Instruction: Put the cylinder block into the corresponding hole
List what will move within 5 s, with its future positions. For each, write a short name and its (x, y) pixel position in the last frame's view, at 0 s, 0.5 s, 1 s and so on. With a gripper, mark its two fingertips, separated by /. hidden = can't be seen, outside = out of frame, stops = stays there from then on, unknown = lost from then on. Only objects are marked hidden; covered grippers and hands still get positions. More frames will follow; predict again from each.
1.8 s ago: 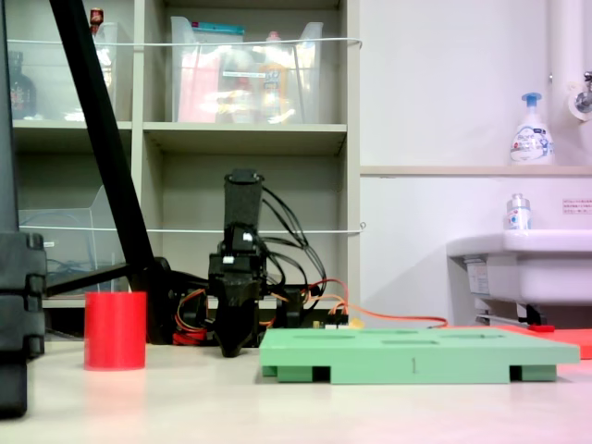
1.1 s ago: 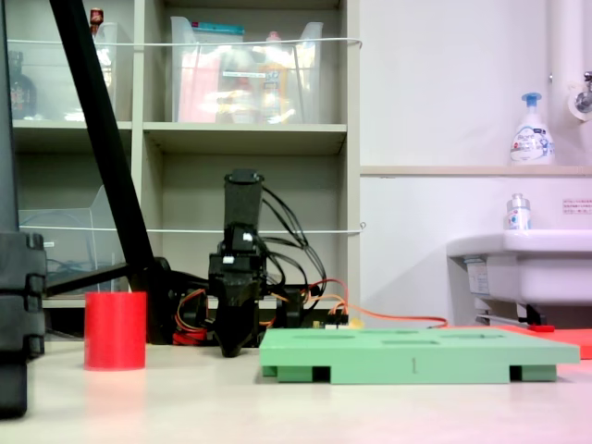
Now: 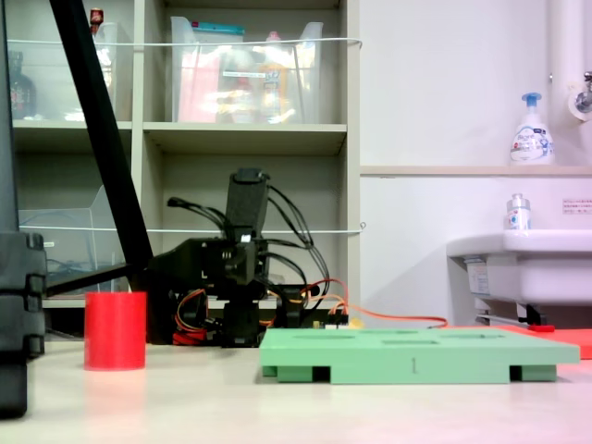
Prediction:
red cylinder block: (115, 330) (112, 331) (110, 331) (106, 331) (100, 332) (96, 332) (98, 332) (106, 303) (143, 263) (225, 262) (300, 278)
black robot gripper: (139, 275)/(142, 272) (103, 281)/(135, 276) (68, 288)/(128, 280) (47, 293)/(121, 285) (47, 295)/(113, 293) (49, 298)/(108, 299) (55, 298)/(110, 298) (65, 272)/(119, 270) (101, 234)/(163, 229) (186, 233)/(255, 230) (264, 249)/(335, 248)

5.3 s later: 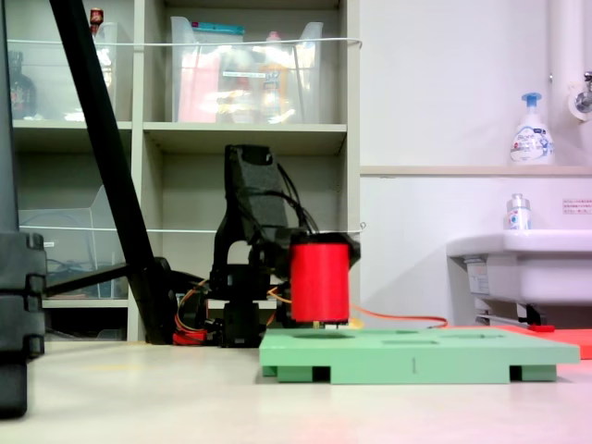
red cylinder block: (320, 282) (327, 286) (324, 293) stops
black robot gripper: (286, 253)/(356, 252) (292, 257)/(364, 255) (290, 265)/(362, 262) (289, 271)/(362, 269) (291, 272)/(364, 271) (291, 272)/(364, 271) (290, 275)/(362, 273) (289, 286)/(361, 286) (288, 302)/(361, 306) (287, 309)/(361, 314) (287, 310)/(360, 316)

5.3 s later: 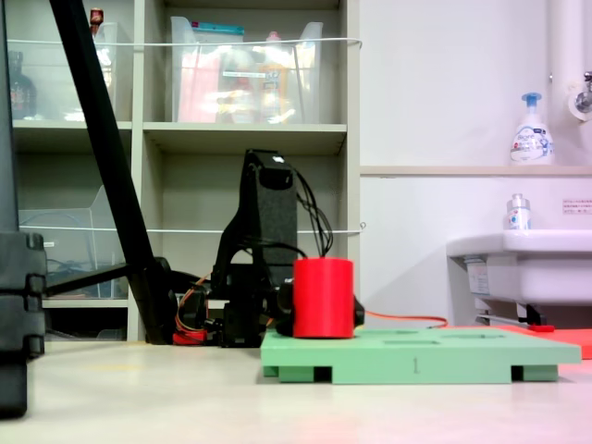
black robot gripper: (287, 311)/(360, 316) (284, 310)/(357, 316) (301, 303)/(328, 305) (301, 303)/(325, 305) (300, 304)/(322, 306) (300, 306)/(328, 308) (268, 308)/(352, 313) (254, 310)/(347, 312) (264, 310)/(352, 308) (273, 309)/(353, 306) (281, 305)/(359, 306)

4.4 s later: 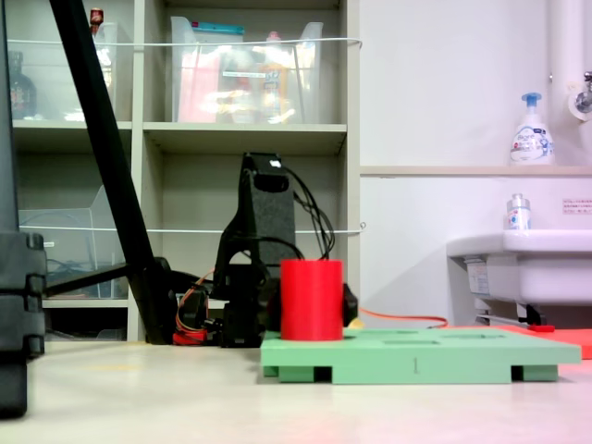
red cylinder block: (312, 300) (318, 298) (324, 297) (329, 296) (329, 295) (329, 294) (337, 293) (345, 291) (356, 297) stops
black robot gripper: (271, 310)/(352, 306) (279, 306)/(358, 306) (287, 301)/(363, 306) (293, 298)/(367, 307) (294, 301)/(366, 310) (294, 303)/(365, 313) (308, 303)/(360, 309) (323, 302)/(354, 306) (336, 302)/(349, 304) (340, 299)/(349, 300) (337, 284)/(346, 284)

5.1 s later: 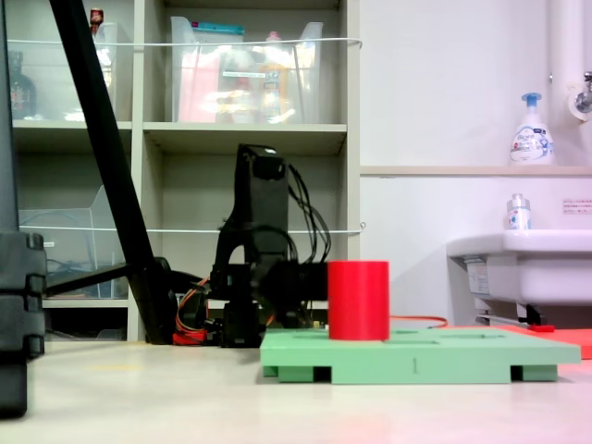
red cylinder block: (359, 301) (359, 301) (359, 301) (359, 301) (359, 301) (356, 300) (352, 300) (342, 299) (331, 299) (322, 299) (325, 301)
black robot gripper: (336, 280)/(345, 280) (330, 265)/(358, 263) (325, 250)/(372, 247) (324, 256)/(393, 253) (322, 280)/(403, 278) (319, 289)/(398, 289) (316, 293)/(391, 296) (306, 293)/(379, 297) (295, 292)/(367, 296) (287, 292)/(358, 296) (289, 293)/(362, 297)

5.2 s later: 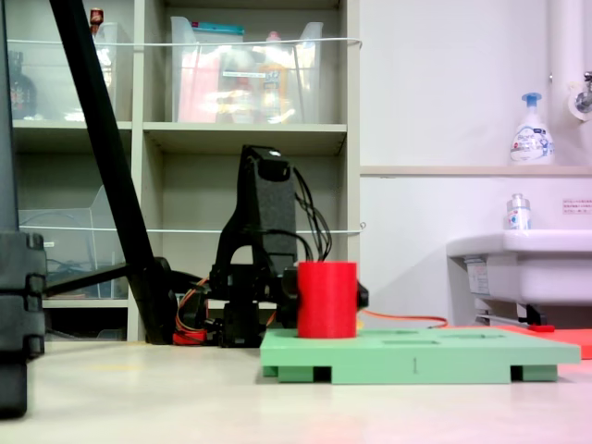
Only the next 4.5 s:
red cylinder block: (327, 302) (326, 310) (325, 317) (324, 323) (323, 330) stops
black robot gripper: (291, 293)/(364, 298) (290, 303)/(364, 308) (287, 307)/(364, 310) (285, 311)/(364, 312) (282, 314)/(364, 314) (316, 247)/(363, 245) (350, 179)/(362, 176) (220, 96)/(227, 92) (222, 355)/(224, 352) (229, 355)/(231, 352)

